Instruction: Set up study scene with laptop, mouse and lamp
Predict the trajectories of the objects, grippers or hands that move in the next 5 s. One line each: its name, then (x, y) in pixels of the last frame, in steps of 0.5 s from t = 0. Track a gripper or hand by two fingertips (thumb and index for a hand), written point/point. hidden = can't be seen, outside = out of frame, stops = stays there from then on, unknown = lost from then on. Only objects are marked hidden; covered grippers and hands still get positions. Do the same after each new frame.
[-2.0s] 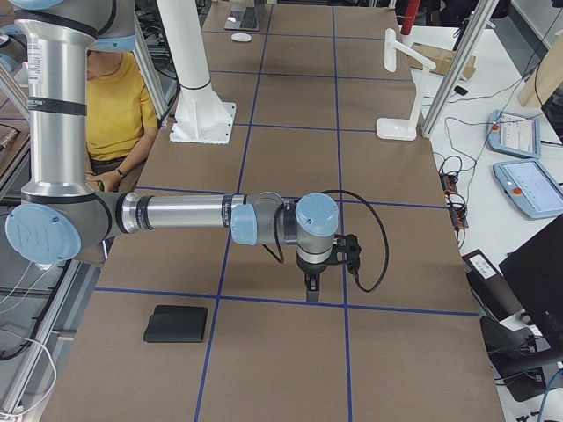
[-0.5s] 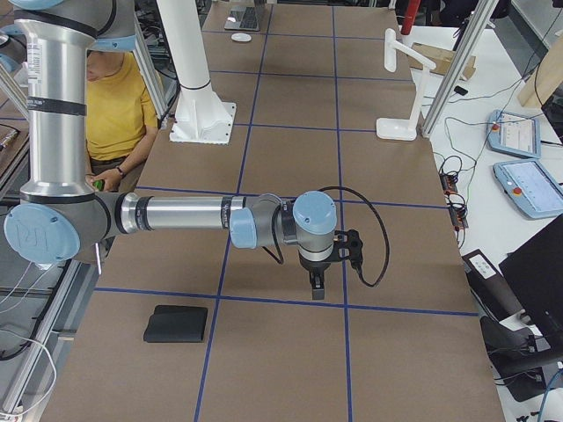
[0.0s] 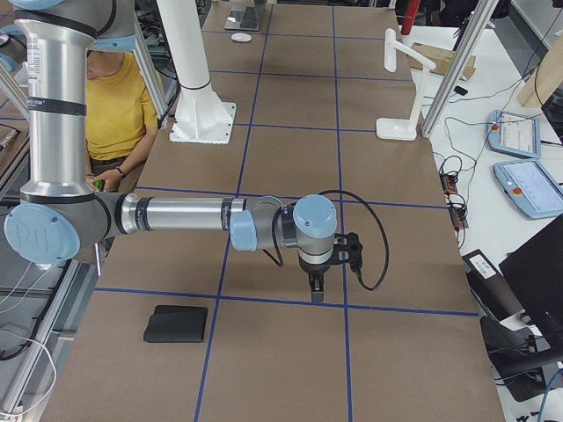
green-handled reacher stick: (99, 229) (99, 228) (100, 226) (100, 226) (100, 226) (100, 226) (100, 227) (91, 229) (74, 232) (58, 235) (54, 236)

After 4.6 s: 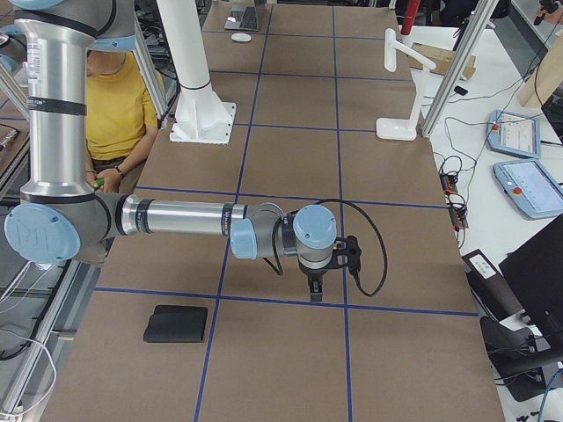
grey laptop: (248, 12) (248, 12) (248, 12) (248, 12) (248, 12) (248, 12) (248, 12) (251, 12) (262, 10) (274, 7) (292, 8)

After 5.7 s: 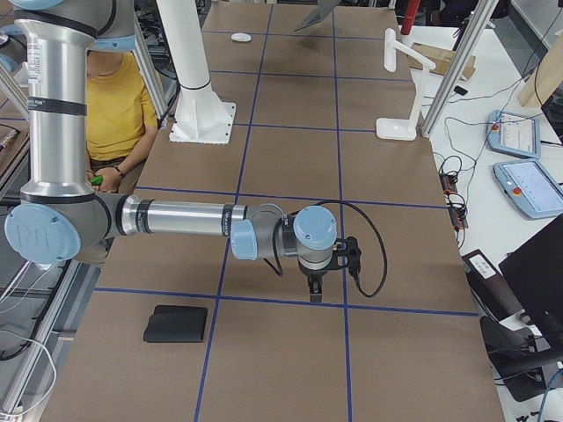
grey laptop: (320, 10) (335, 21) (338, 42) (336, 69) (334, 92) (334, 107) (338, 115) (340, 121) stops
green-handled reacher stick: (48, 236) (42, 225) (40, 214) (40, 201) (71, 190) (116, 184) (121, 184) (112, 182) stops
hand on the left: (92, 178)/(89, 186) (89, 175)/(86, 183) (88, 163)/(86, 171) (89, 147)/(88, 154) (93, 136)/(97, 145) (100, 132)/(109, 143) stops
robot's left gripper: outside outside (356, 5)/(357, 5) (356, 25)/(357, 25) (352, 45)/(353, 45) (356, 67)/(357, 67) (360, 81)/(361, 81) (361, 88)/(362, 87) stops

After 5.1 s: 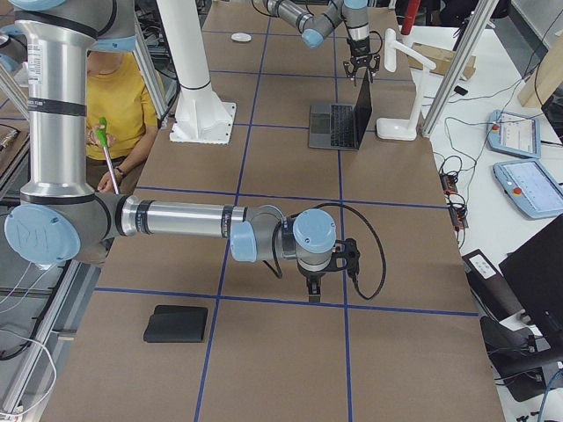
green-handled reacher stick: (114, 181) (113, 181) (112, 180) (106, 184) (86, 198) (67, 212) (59, 223) (58, 232) (58, 242) (52, 244) (45, 245)
hand on the left: (99, 132)/(113, 142) (99, 132)/(113, 141) (99, 131)/(113, 141) (98, 133)/(110, 142) (93, 138)/(103, 147) (87, 143)/(96, 152) (86, 150)/(93, 159) (87, 160)/(92, 169) (88, 169)/(92, 178) (89, 179)/(89, 188) (90, 188)/(87, 197)
robot's left gripper: (355, 88)/(368, 86) (350, 83)/(371, 79) (333, 64)/(352, 61) (327, 37)/(340, 39) (333, 10)/(335, 18) outside outside stops
robot's right gripper: (311, 262)/(313, 294) (312, 262)/(313, 294) (312, 262)/(314, 294) (312, 259)/(314, 291) (291, 252)/(293, 283) (255, 260)/(254, 291) (213, 287)/(211, 319) (187, 318)/(186, 350) (223, 305)/(219, 336) (243, 300)/(230, 329) (255, 279)/(245, 309)

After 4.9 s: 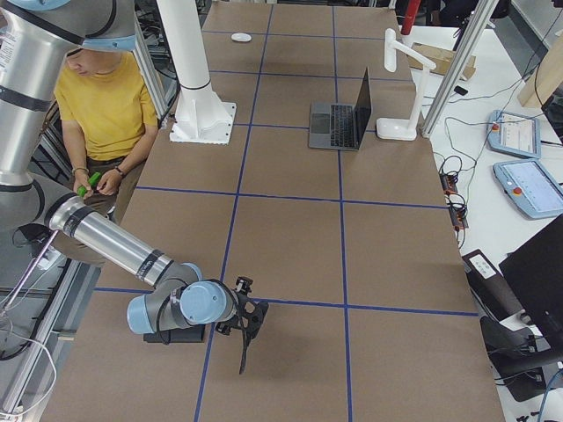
green-handled reacher stick: (48, 244) (38, 246) (34, 247) (33, 248) (32, 250) (32, 250) (33, 251) stops
hand on the left: (90, 186)/(87, 196) (90, 192)/(88, 201) (91, 194)/(89, 204) (92, 194)/(89, 204) (92, 193)/(90, 205) (85, 185)/(81, 194) (77, 175)/(71, 181) (73, 167)/(66, 172) (79, 161)/(72, 169) (76, 162)/(69, 169) (71, 164)/(64, 170)
robot's right gripper: (252, 285)/(240, 315) (265, 270)/(263, 302) (243, 287)/(251, 316) (232, 310)/(247, 336) (221, 322)/(243, 341) (213, 303)/(238, 318) (217, 300)/(242, 314) (213, 305)/(238, 319) (202, 308)/(226, 323) (188, 314)/(212, 329) (176, 321)/(199, 335)

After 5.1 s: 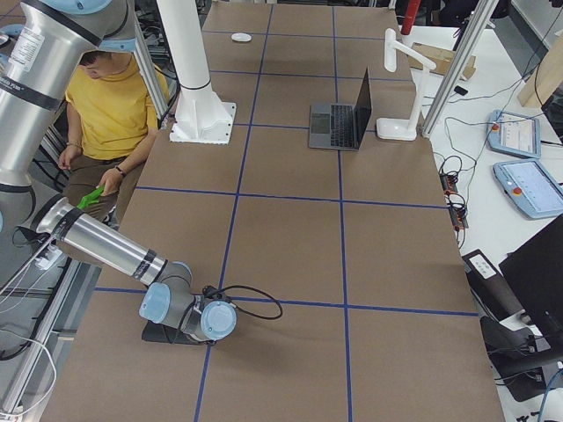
black mouse pad: (174, 324) (174, 324) (174, 324) (172, 324) (167, 323) (168, 324) (181, 324) (216, 324) (252, 318) (291, 285) (329, 251)
hand on the left: (69, 164)/(62, 170) (80, 174)/(73, 182) (90, 183)/(84, 194) (97, 189)/(91, 203) (96, 187)/(91, 201) (97, 187)/(91, 199) (97, 186)/(91, 198) (96, 185)/(91, 196) (96, 185)/(91, 194) outside outside
robot's right gripper: (175, 323)/(198, 337) (176, 325)/(197, 338) (176, 327)/(197, 339) (178, 327)/(197, 338) (187, 332)/(188, 332) (189, 332)/(189, 332) (196, 328)/(197, 328) (219, 324)/(219, 324) (263, 312)/(263, 312) (310, 281)/(311, 281) (337, 228)/(337, 228)

